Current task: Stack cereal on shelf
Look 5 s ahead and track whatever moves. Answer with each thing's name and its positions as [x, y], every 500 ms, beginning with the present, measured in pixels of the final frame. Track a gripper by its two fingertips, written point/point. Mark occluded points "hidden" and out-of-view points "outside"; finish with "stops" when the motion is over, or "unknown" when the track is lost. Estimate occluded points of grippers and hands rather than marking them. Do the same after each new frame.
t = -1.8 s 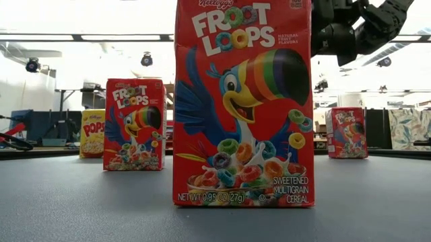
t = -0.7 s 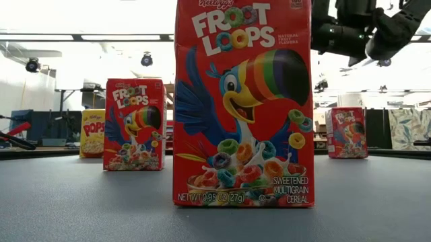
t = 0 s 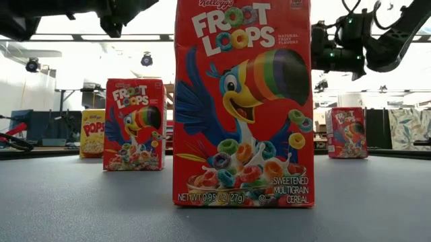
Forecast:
robot's left gripper: outside outside outside outside [172, 1]/outside [172, 1]/outside [172, 1]/outside [172, 1]/outside [172, 2]/outside stops
robot's right gripper: [277, 51]/[276, 56] [273, 75]/[272, 79] [275, 76]/[273, 80] [276, 79]/[274, 85] [274, 77]/[272, 84] [274, 78]/[272, 84] [275, 76]/[272, 83] [278, 77]/[277, 85] [291, 71]/[293, 77] [293, 71]/[293, 79] [287, 75]/[286, 83]

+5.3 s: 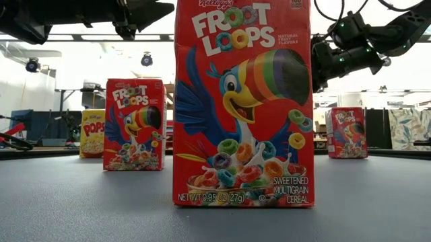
robot's left gripper: [174, 7]/outside [174, 7]/outside [174, 8]/outside [174, 8]/outside [174, 8]/outside [208, 1]/outside outside outside outside outside outside
robot's right gripper: [287, 74]/[286, 83] [288, 70]/[286, 80] [304, 58]/[300, 71] [329, 8]/[315, 33] outside/[319, 17] outside/[328, 16] outside/[343, 31] [408, 8]/[357, 41] outside outside outside

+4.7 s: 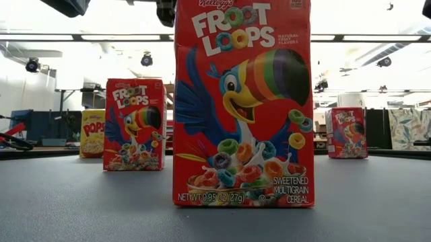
robot's right gripper: outside outside outside outside outside [292, 11]/[287, 13] [290, 24]/[285, 27] [287, 34]/[283, 36] [284, 37]/[279, 39] stops

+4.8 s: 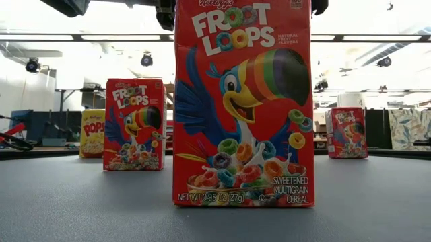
robot's left gripper: outside [222, 1]/outside [222, 2]/outside [222, 2]/outside [223, 11]/outside [230, 25]/[238, 5] [235, 30]/[243, 9] [233, 12]/outside [233, 11]/outside [233, 12]/outside [221, 23]/[226, 3]
robot's right gripper: [283, 38]/[278, 39] [285, 27]/[281, 28] [303, 12]/[301, 16] [320, 20]/[317, 26] outside/[315, 2] outside/[313, 3] outside/[298, 14] outside/[306, 2] outside/[297, 17] outside outside/[316, 3]

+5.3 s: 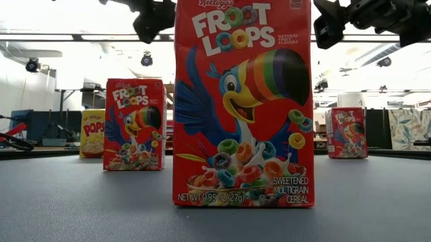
robot's left gripper: [201, 17]/outside [170, 24]/[169, 2] [153, 38]/[154, 25] [139, 63]/[136, 55] [140, 55]/[140, 42] [162, 47]/[159, 33] [142, 77]/[141, 66] [122, 84]/[118, 70] [125, 75]/[122, 59] [126, 69]/[125, 50] [123, 65]/[120, 42]
robot's right gripper: outside/[317, 3] outside/[320, 4] outside/[320, 5] outside/[320, 8] outside/[316, 14] outside/[315, 15] outside/[315, 15] outside/[315, 19] [334, 2]/[313, 22] stops

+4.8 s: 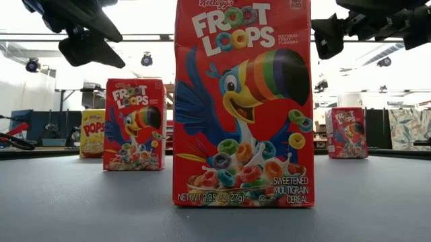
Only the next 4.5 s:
robot's left gripper: [122, 65]/[119, 42] [127, 54]/[123, 29] [127, 55]/[124, 29] [130, 56]/[128, 30] [130, 65]/[127, 37] [128, 67]/[122, 46] [125, 102]/[116, 95] [126, 112]/[117, 112] [127, 110]/[121, 110] [128, 105]/[123, 105]

